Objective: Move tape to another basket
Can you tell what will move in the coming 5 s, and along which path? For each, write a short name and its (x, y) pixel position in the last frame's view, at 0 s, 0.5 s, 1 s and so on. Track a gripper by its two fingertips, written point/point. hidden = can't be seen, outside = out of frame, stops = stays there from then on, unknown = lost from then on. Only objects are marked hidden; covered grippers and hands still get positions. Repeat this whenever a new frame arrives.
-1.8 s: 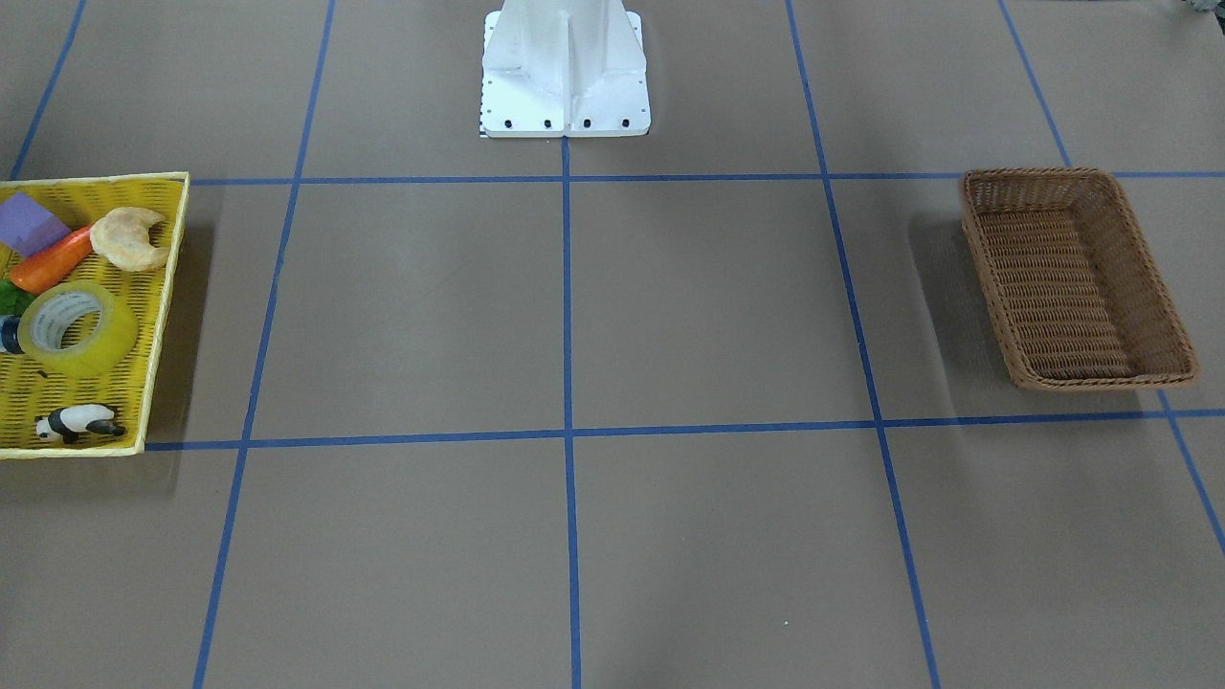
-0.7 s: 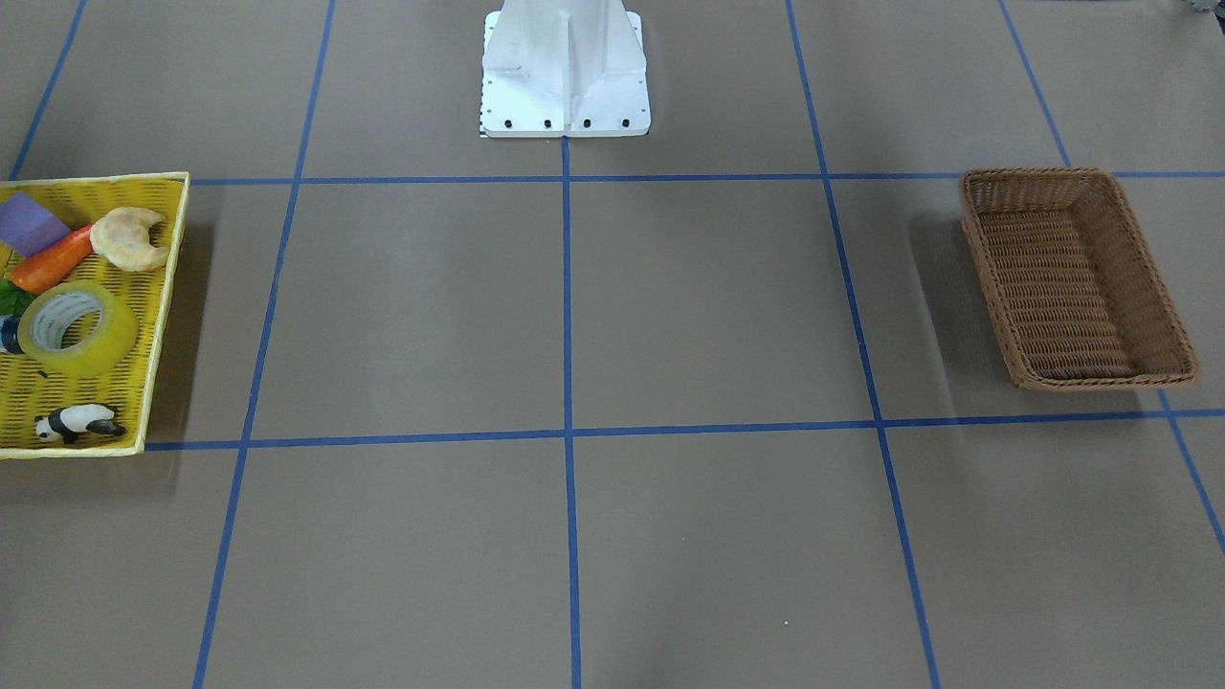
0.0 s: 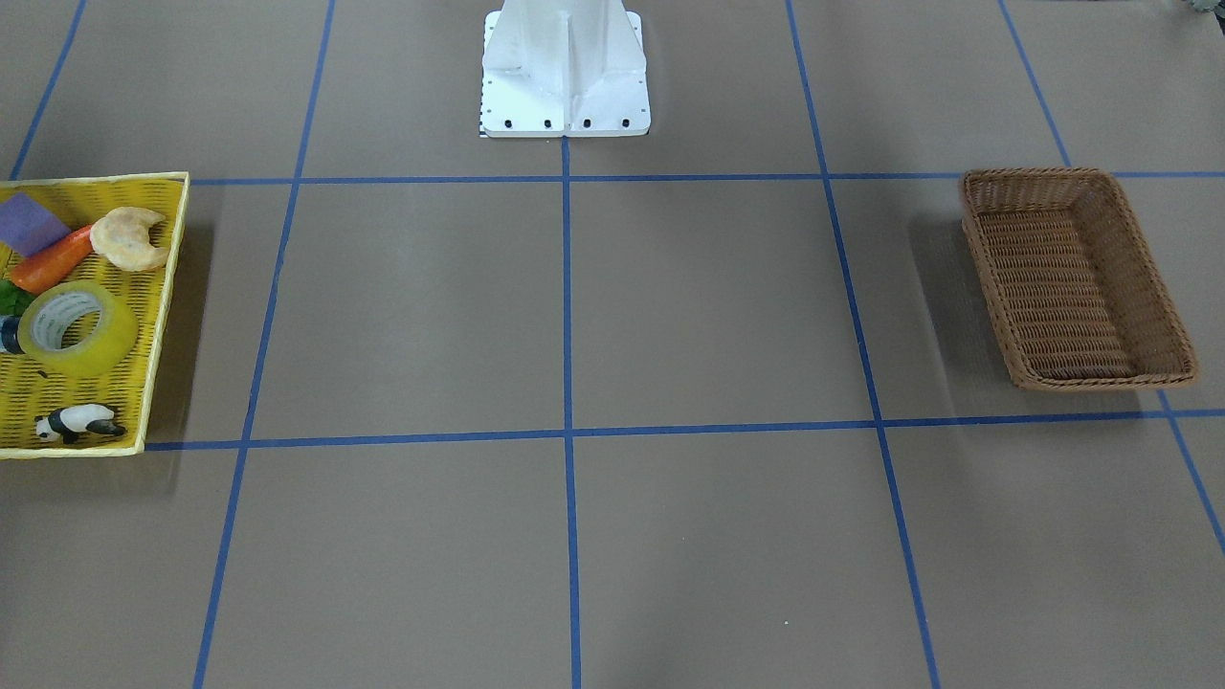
yellow tape roll: (79, 329) (79, 329) (79, 329) (79, 329) (79, 329) (81, 329) (85, 329) (74, 327) (89, 340) (137, 349) (290, 337)
robot's left gripper: outside outside outside outside outside outside outside outside outside outside outside/(1206, 333)
robot's right gripper: outside outside (30, 334)/outside (39, 335)/outside (76, 330)/(8, 369) (79, 334)/(25, 366) (70, 346)/(54, 355) (57, 345)/(41, 355) (20, 348)/(2, 358) (107, 369)/(86, 376) (261, 345)/(241, 349)

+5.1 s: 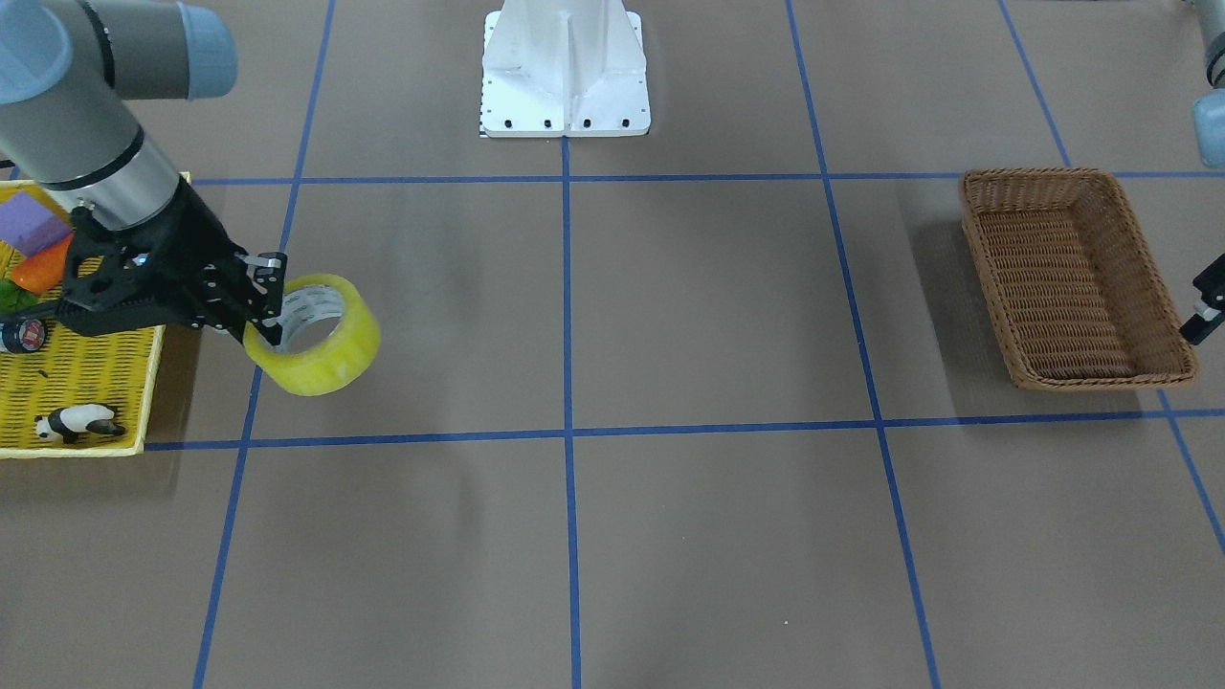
yellow tape roll: (312, 335) (370, 314) (428, 293) (462, 285) (483, 280) (515, 264) (546, 247) (559, 234) (571, 221) (580, 211) (587, 201)
robot's left gripper: outside/(1192, 338) (1142, 388)/(1069, 359) (995, 376)/(928, 342) (895, 353)/(831, 321) (840, 351)/(774, 321) (744, 297)/(681, 252) (680, 234)/(621, 178) (660, 208)/(603, 150) (658, 212)/(600, 158) (658, 215)/(600, 161) (644, 211)/(602, 171)
robot's right gripper: (280, 340)/(260, 344) (376, 311)/(357, 314) (417, 289)/(398, 293) (430, 289)/(410, 292) (447, 286)/(428, 289) (483, 273)/(464, 277) (516, 258)/(498, 265) (530, 246)/(513, 254) (542, 233)/(525, 241) (551, 218)/(535, 226) (557, 214)/(540, 222)

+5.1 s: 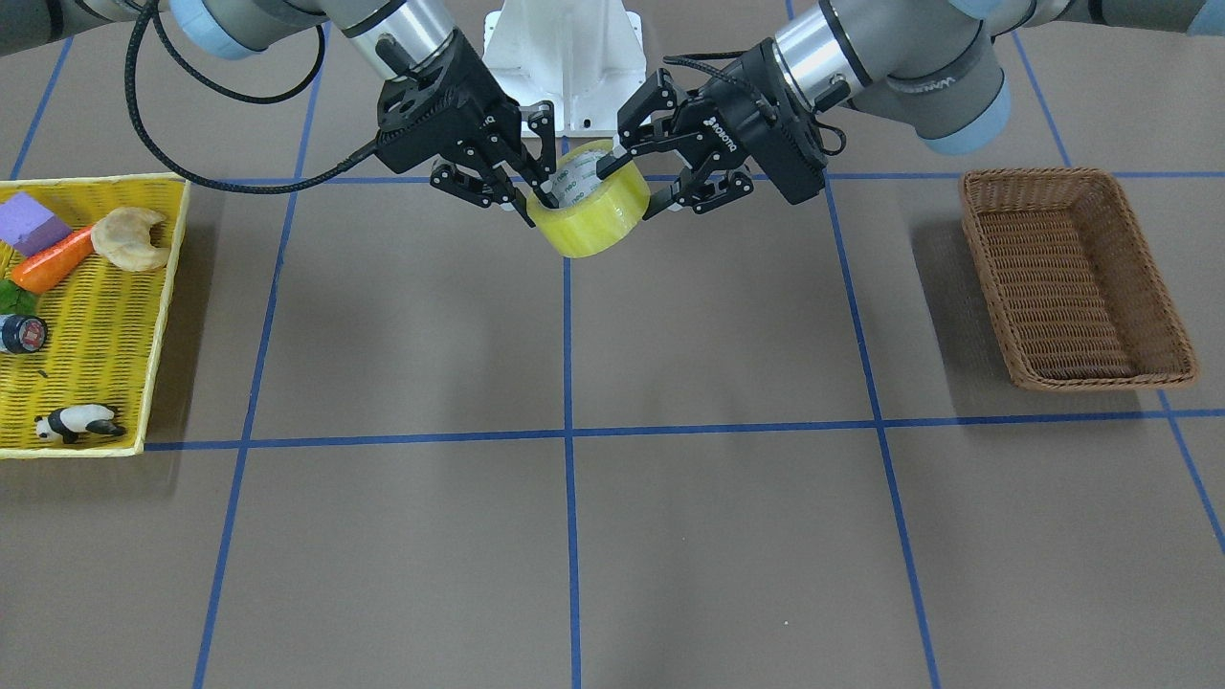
yellow tape roll: (588, 199) (589, 199) (589, 199) (588, 197) (619, 204) (663, 213) (708, 223) (808, 226) (933, 227) (1039, 226) (1078, 217)
robot's left gripper: (642, 212)/(603, 174) (640, 221)/(605, 185) (637, 217)/(605, 184) (635, 213)/(603, 182) (640, 217)/(609, 187) (659, 223)/(628, 194) (729, 234)/(699, 207) (851, 247)/(822, 220) (972, 241)/(945, 213) (1109, 244)/(1088, 214) (1155, 238)/(1135, 211)
robot's right gripper: (558, 213)/(541, 222) (560, 212)/(543, 221) (559, 214)/(542, 222) (574, 200)/(527, 225) (571, 164)/(497, 210) (498, 203)/(423, 240) (402, 295)/(324, 315) (294, 350)/(204, 362) (199, 367)/(102, 383) (103, 358)/(2, 379) (23, 346)/outside

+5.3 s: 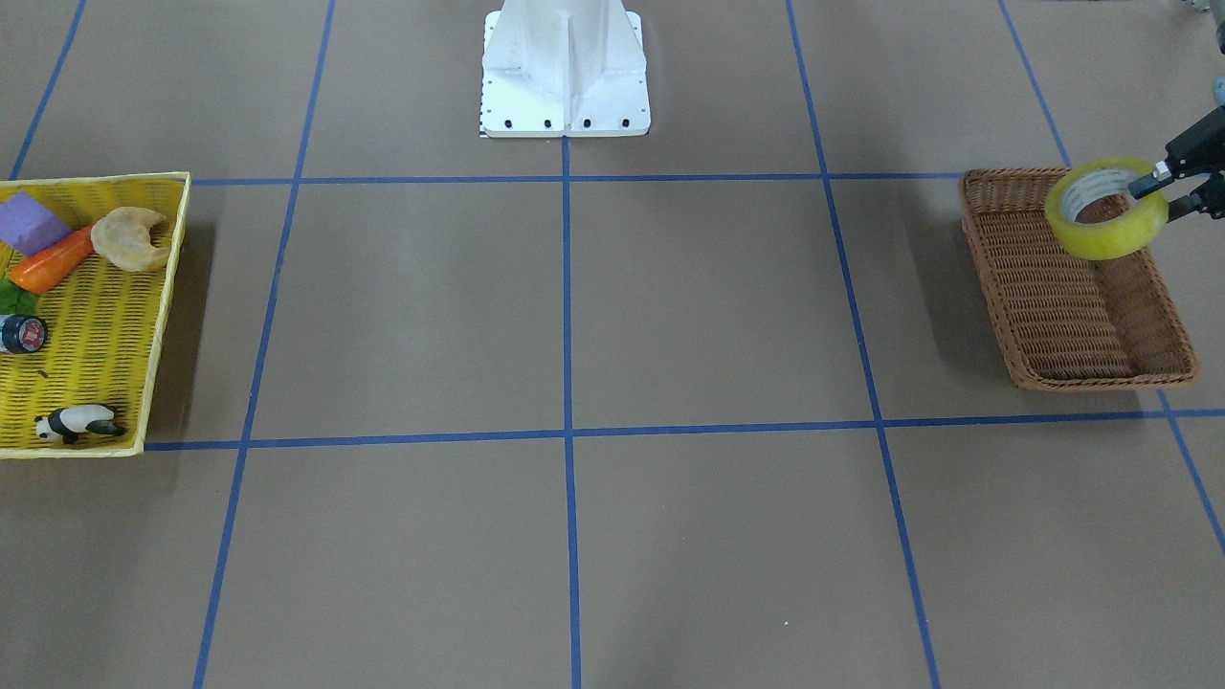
yellow tape roll: (1106, 211) (1120, 238) (1113, 251) (1103, 262) (1025, 266) stops
robot's left gripper: (1150, 220)/(1131, 195) (1160, 245)/(1141, 224) (1168, 265)/(1147, 245) (1143, 272)/(1120, 249) (1131, 277)/(1102, 247) (1142, 293)/(1104, 252) (1220, 308)/(1175, 266) outside outside outside outside

